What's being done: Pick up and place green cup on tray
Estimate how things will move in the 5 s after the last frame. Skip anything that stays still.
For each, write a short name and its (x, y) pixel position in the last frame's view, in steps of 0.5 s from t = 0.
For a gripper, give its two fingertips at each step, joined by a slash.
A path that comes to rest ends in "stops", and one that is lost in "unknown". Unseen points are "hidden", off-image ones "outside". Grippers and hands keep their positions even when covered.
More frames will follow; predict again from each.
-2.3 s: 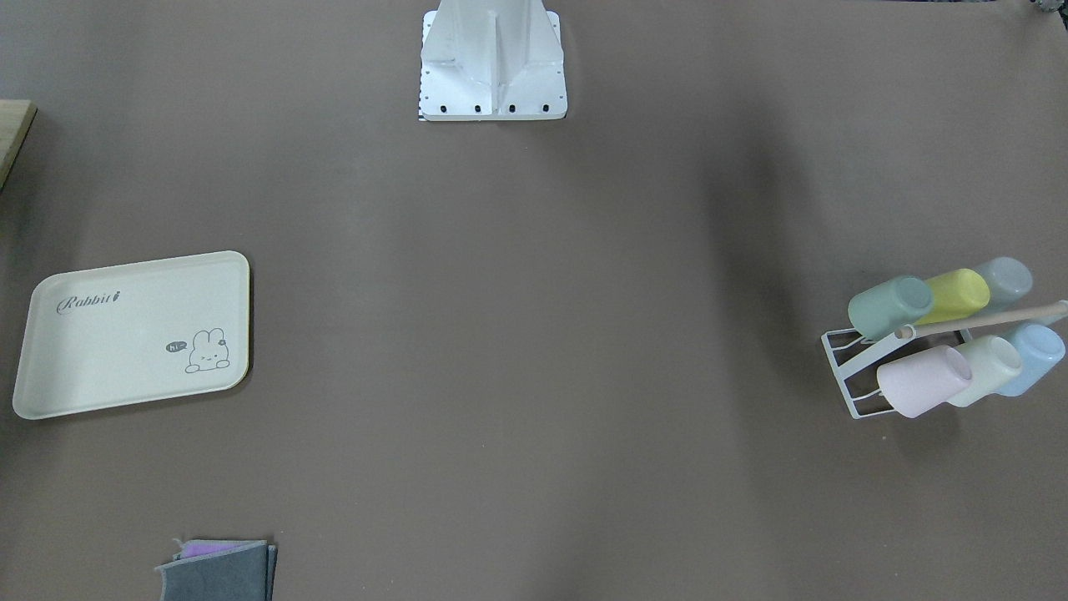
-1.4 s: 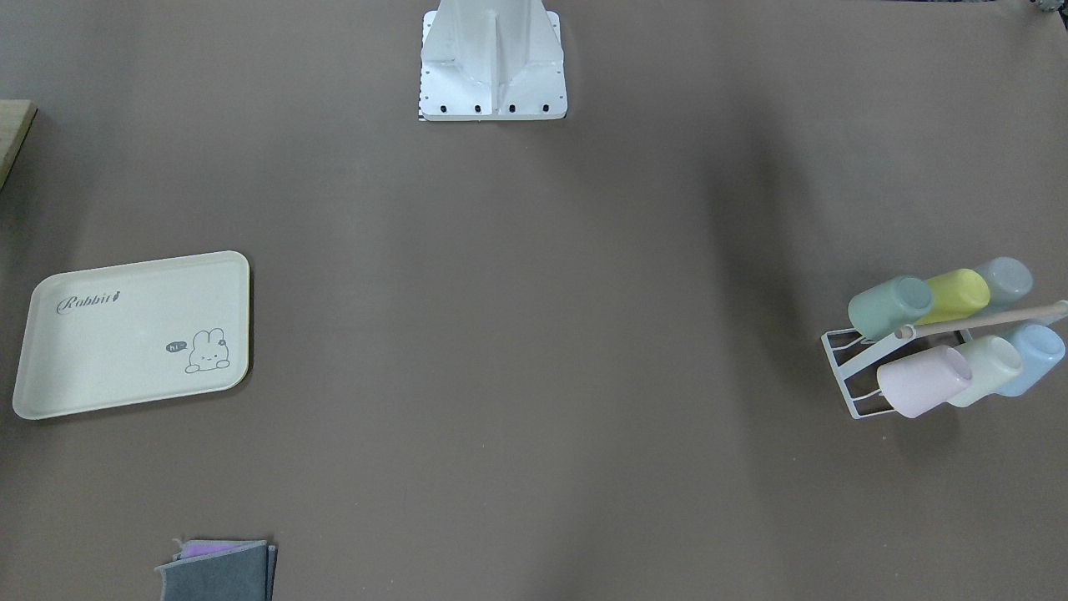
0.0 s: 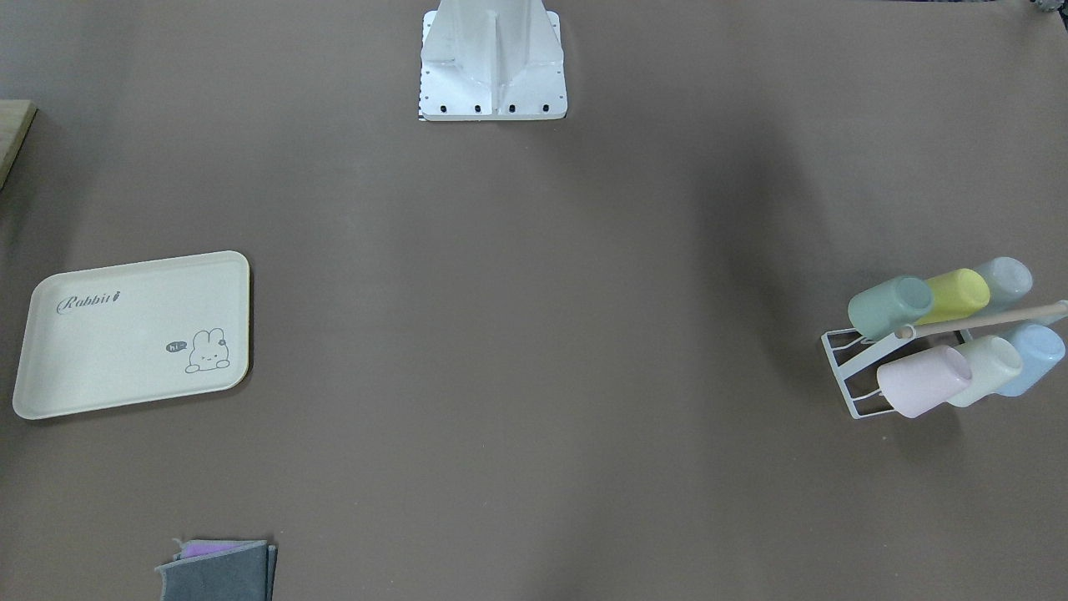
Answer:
cream tray with rabbit print: (133, 334) (133, 334) (133, 334) (133, 334) (133, 334) (133, 334) (133, 334) (133, 334) (133, 334) (136, 333) (156, 329)
robot's left gripper: outside outside outside outside/(1041, 212) (1066, 254)/(987, 226) (1052, 249)/(972, 220) (1054, 223)/(972, 193) (1009, 240)/(947, 202) (937, 261)/(910, 222) (906, 277)/(901, 238) (889, 285)/(899, 242)
robot's right gripper: outside outside outside outside outside outside outside outside (22, 332)/outside (49, 334)/outside (39, 337)/(29, 339)

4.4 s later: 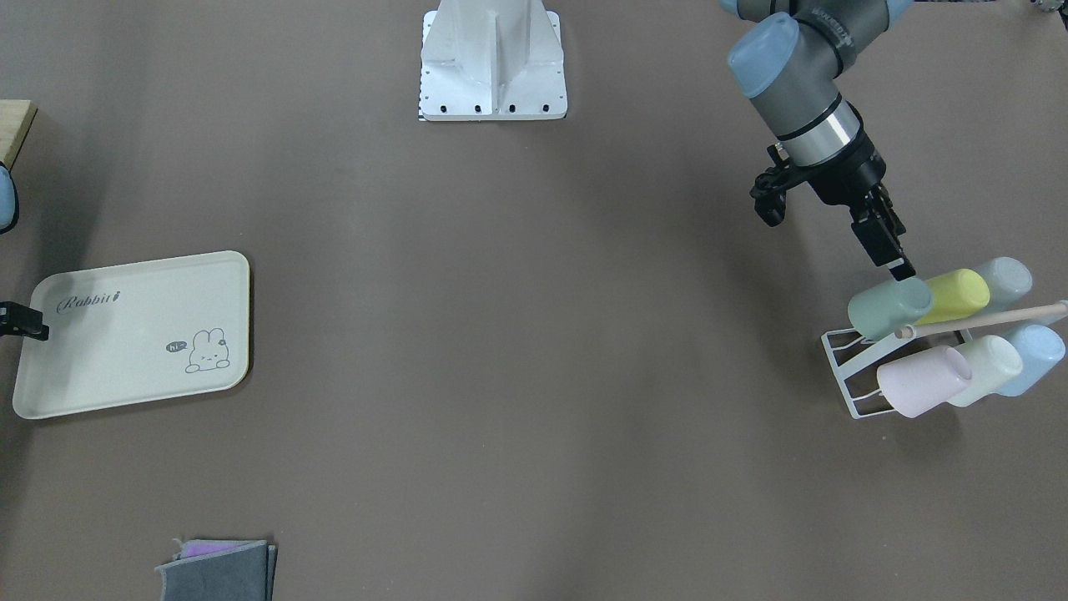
cream tray with rabbit print: (133, 334) (154, 330) (174, 326) (249, 306) (399, 265) (463, 244) (492, 230) (508, 226) (506, 234) (503, 242) (502, 245)
green cup: (889, 305) (889, 305) (889, 305) (889, 305) (889, 305) (889, 305) (889, 305) (890, 305) (893, 304) (895, 303) (910, 294)
robot's left gripper: (908, 276)/(900, 237) (892, 283)/(901, 241) (871, 293)/(886, 250) (866, 305)/(884, 262) (863, 321)/(882, 278) (864, 329)/(882, 288) (868, 334)/(886, 294) (875, 337)/(892, 297) (877, 337)/(893, 301) (880, 334)/(892, 305) (885, 331)/(897, 302)
robot's right gripper: (48, 334)/outside (40, 337)/(24, 339) (49, 330)/(45, 331) (125, 294)/(122, 295) (300, 255)/(297, 256) (401, 222)/(398, 222) (418, 217)/(415, 218) (417, 225)/(414, 226) (414, 231)/(411, 231) (418, 230)/(405, 232) (359, 245)/(306, 250)

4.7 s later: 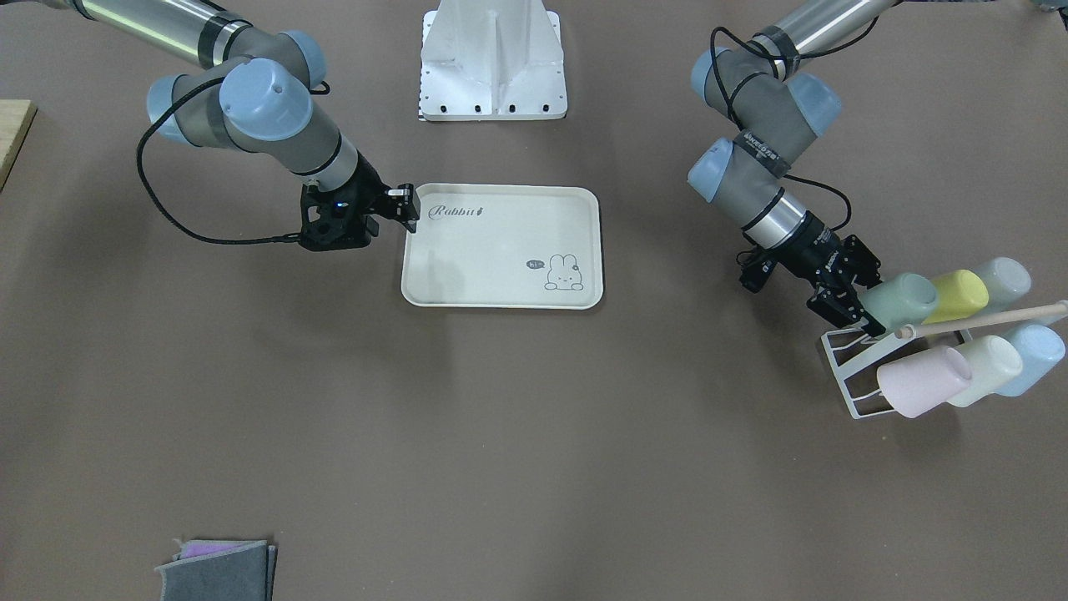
green cup: (896, 302) (921, 287) (945, 272) (958, 260) (901, 267) (844, 275) (779, 280) (695, 276) (610, 259) (522, 209) (491, 229)
robot's left gripper: (881, 333)/(894, 304) (892, 326)/(904, 297) (922, 306)/(934, 277) (940, 290)/(948, 261) (875, 298)/(876, 271) (811, 302)/(807, 281) (754, 297)/(747, 279) (683, 293)/(673, 274) (587, 263)/(577, 242) (512, 214)/(499, 184) (488, 244)/(474, 210)
robot's right gripper: (414, 234)/(383, 237) (265, 255)/(201, 260) (13, 253)/outside outside outside outside outside outside outside stops

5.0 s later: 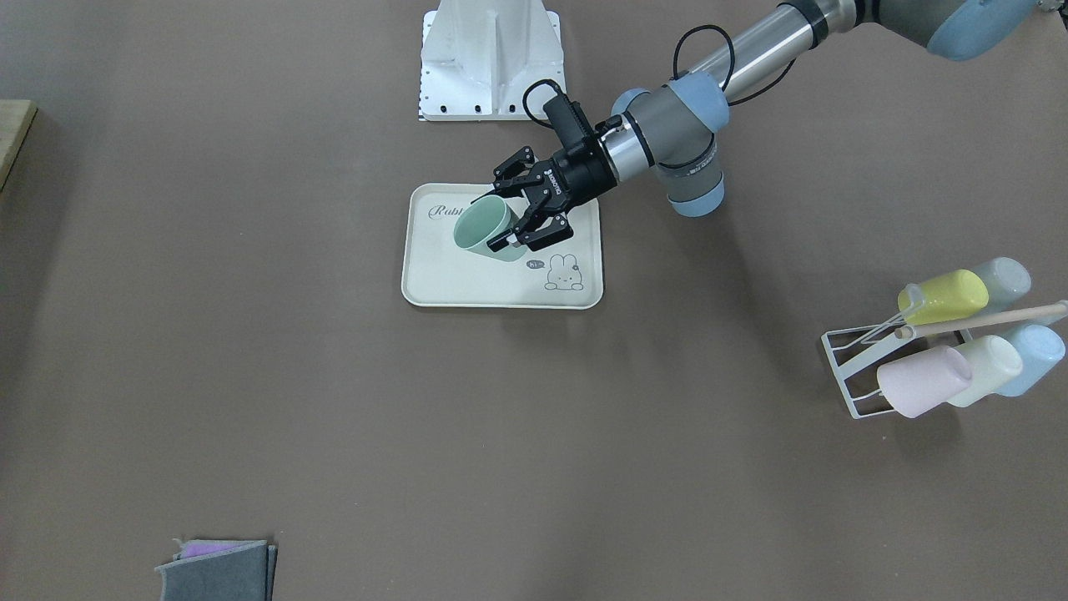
green cup: (491, 229) (488, 228) (486, 227) (489, 228) (503, 228) (526, 227) stops
robot's left gripper: (488, 244)/(474, 210) (496, 260)/(483, 225) (486, 246)/(474, 212) (485, 243)/(474, 210) (504, 250)/(490, 214) (525, 258)/(507, 212) (530, 249)/(511, 203) (517, 233)/(498, 185) (496, 217)/(474, 169) (523, 252)/(492, 207) (594, 284)/(553, 246)

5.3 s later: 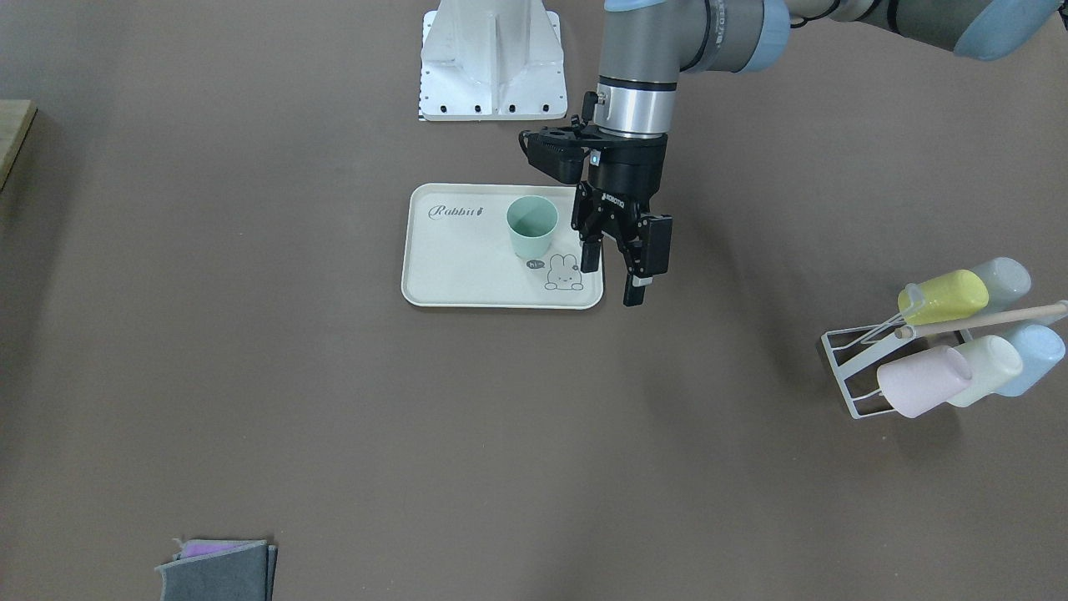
robot's left gripper: (631, 304)/(592, 273) (675, 324)/(632, 294) (726, 341)/(675, 301) (871, 355)/(800, 306) (1012, 327)/(938, 278) outside outside outside outside outside outside

